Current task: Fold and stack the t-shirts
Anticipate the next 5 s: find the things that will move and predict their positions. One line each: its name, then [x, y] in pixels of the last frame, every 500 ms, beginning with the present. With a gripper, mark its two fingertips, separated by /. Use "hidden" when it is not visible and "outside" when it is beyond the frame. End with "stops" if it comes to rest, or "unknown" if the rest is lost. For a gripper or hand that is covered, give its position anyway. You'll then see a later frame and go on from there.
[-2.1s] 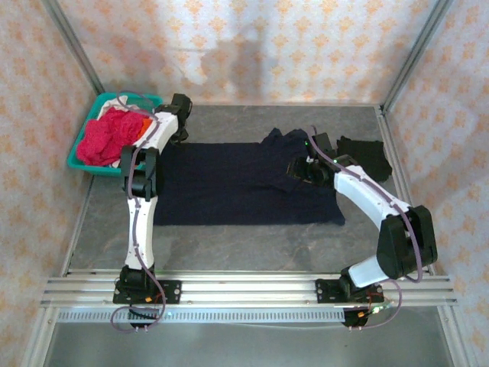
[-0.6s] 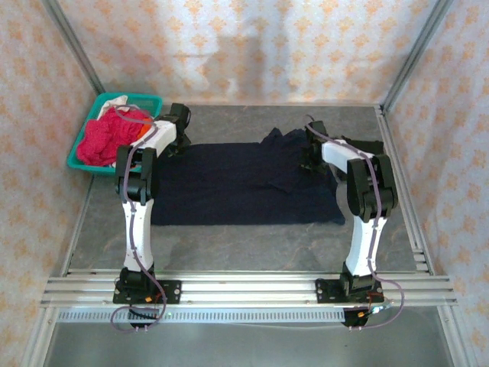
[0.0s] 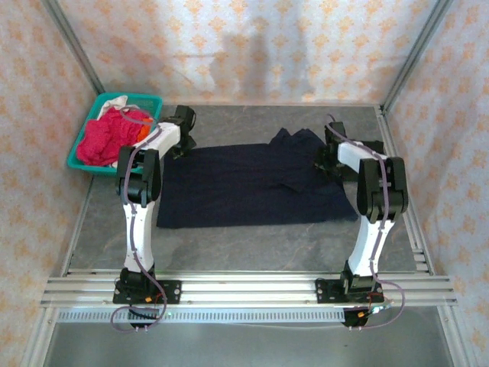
navy t-shirt: [257, 183] [251, 192] stops
robot's left gripper: [180, 154]/[180, 153] [178, 154]/[178, 154] [178, 154]/[178, 154] [175, 157]/[180, 154] [171, 156]/[178, 151] [169, 154]/[176, 150] [173, 153]/[173, 152] [167, 150]/[176, 144] [170, 151]/[179, 145] [174, 150]/[174, 150] [170, 144]/[170, 144]
robot's right gripper: [318, 166]/[323, 169] [315, 174]/[324, 179] [313, 130]/[324, 135] [304, 140]/[314, 142] [308, 143]/[308, 143] [308, 143]/[308, 143] [307, 143]/[307, 143] [306, 137]/[306, 137] [306, 142]/[306, 142] [306, 142]/[306, 142] [308, 134]/[308, 134]

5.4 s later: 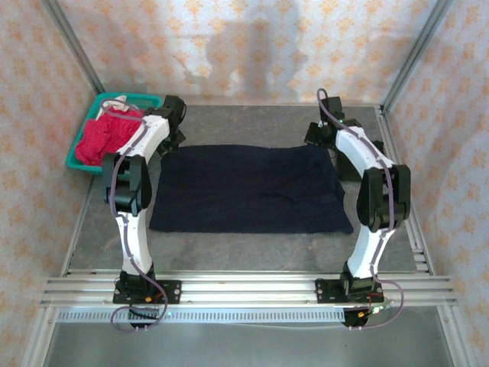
navy t-shirt: [251, 190] [251, 195] [250, 203] [248, 208] [249, 210] [249, 210] stops
robot's left gripper: [167, 149]/[167, 149] [161, 161]/[161, 161] [156, 174]/[156, 174] [154, 178]/[154, 178] [153, 193]/[153, 192] [153, 200]/[153, 200] [152, 209]/[155, 207] [149, 204]/[163, 195] [165, 212]/[176, 205] [162, 222]/[172, 214] [159, 216]/[170, 208]
robot's right gripper: [314, 139]/[314, 139] [323, 153]/[323, 153] [331, 170]/[331, 170] [333, 196]/[333, 196] [331, 209]/[331, 210] [328, 218]/[328, 218] [322, 216]/[328, 218] [310, 200]/[320, 202] [288, 210]/[294, 211] [298, 220]/[305, 221] [315, 222]/[330, 231]

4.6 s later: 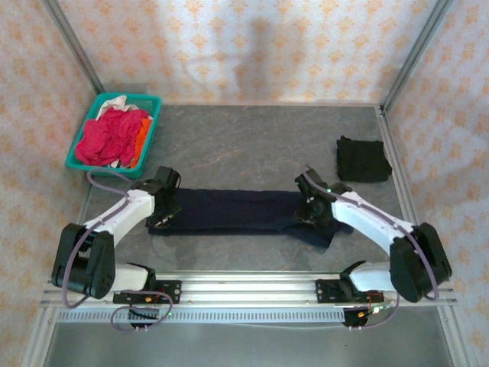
navy t-shirt: [251, 213] [251, 213] [250, 213] [249, 212] [248, 211] [246, 209] [239, 203] [224, 188] [218, 182] [223, 181] [240, 177]
robot's left gripper: [160, 220]/[171, 213] [159, 216]/[170, 208] [159, 217]/[170, 209] [158, 216]/[169, 209] [157, 213]/[168, 206] [163, 209]/[174, 202] [158, 225]/[169, 217] [153, 206]/[168, 199] [147, 200]/[160, 195] [155, 211]/[168, 206] [187, 221]/[199, 217]
robot's right gripper: [302, 217]/[312, 219] [311, 229]/[327, 238] [314, 232]/[314, 232] [318, 219]/[321, 220] [303, 204]/[321, 208] [316, 218]/[327, 223] [296, 179]/[306, 182] [271, 140]/[283, 144] [233, 163]/[245, 165] [244, 159]/[254, 162] [253, 143]/[262, 146]

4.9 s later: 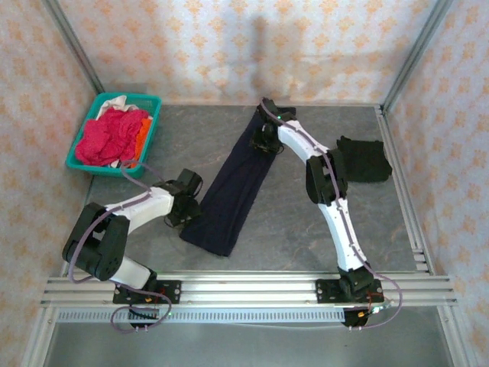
navy t-shirt: [238, 178] [248, 174] stops
robot's left gripper: [182, 220]/[194, 215] [209, 223]/[222, 220] [203, 223]/[217, 220] [202, 237]/[217, 234] [212, 247]/[219, 246] [221, 244]/[221, 244] stops
robot's right gripper: [255, 146]/[264, 149] [247, 140]/[255, 144] [255, 144]/[268, 148] [273, 196]/[288, 200] [261, 243]/[275, 248] [259, 244]/[271, 251] [263, 247]/[273, 253] [265, 248]/[270, 251] [265, 249]/[269, 252] [260, 243]/[269, 249] [263, 247]/[269, 252]

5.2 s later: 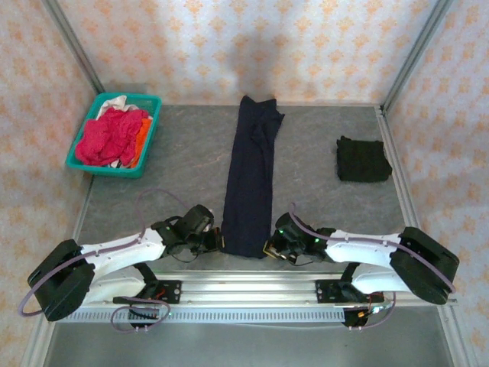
navy t-shirt: [251, 177] [253, 175] [254, 170] [255, 164] [256, 158] [257, 156] stops
robot's left gripper: [221, 244]/[222, 244] [222, 241]/[222, 241] [222, 242]/[222, 242] [226, 213]/[226, 213] [229, 174]/[229, 174] [238, 163]/[239, 163] [238, 154]/[238, 154] [229, 160]/[246, 157] [203, 169]/[228, 162] [198, 182]/[223, 176] [211, 184]/[233, 177]
robot's right gripper: [267, 250]/[267, 250] [268, 246]/[268, 246] [277, 248]/[277, 248] [281, 215]/[281, 215] [278, 172]/[278, 172] [276, 160]/[276, 160] [276, 157]/[276, 157] [272, 152]/[281, 157] [249, 162]/[258, 165] [249, 148]/[257, 152] [261, 144]/[271, 148]

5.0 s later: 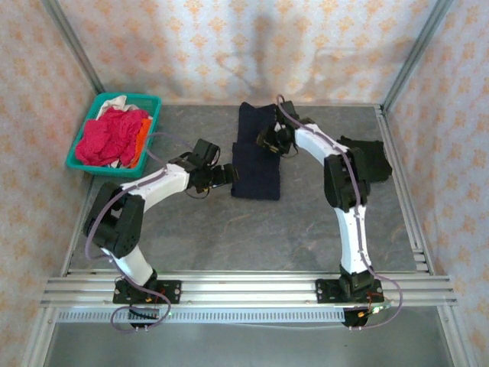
navy t-shirt: [257, 152] [257, 152] [257, 152] [257, 156] [255, 173] [259, 182] [260, 176] [261, 171] [264, 175] stops
robot's left gripper: [211, 184]/[233, 177] [232, 190]/[245, 185] [238, 188]/[244, 186] [241, 188]/[241, 188] [234, 216]/[235, 216] [232, 206]/[232, 206] [236, 169]/[237, 169] [238, 167]/[239, 167] [241, 197]/[241, 197] [247, 184]/[247, 183] [246, 162]/[246, 162]
robot's right gripper: [261, 143]/[271, 147] [279, 186]/[289, 193] [271, 194]/[274, 196] [273, 194]/[273, 194] [275, 220]/[275, 220] [278, 206]/[278, 206] [282, 166]/[282, 166] [286, 166]/[286, 166] [290, 205]/[290, 205] [292, 182]/[292, 182] [288, 159]/[288, 159]

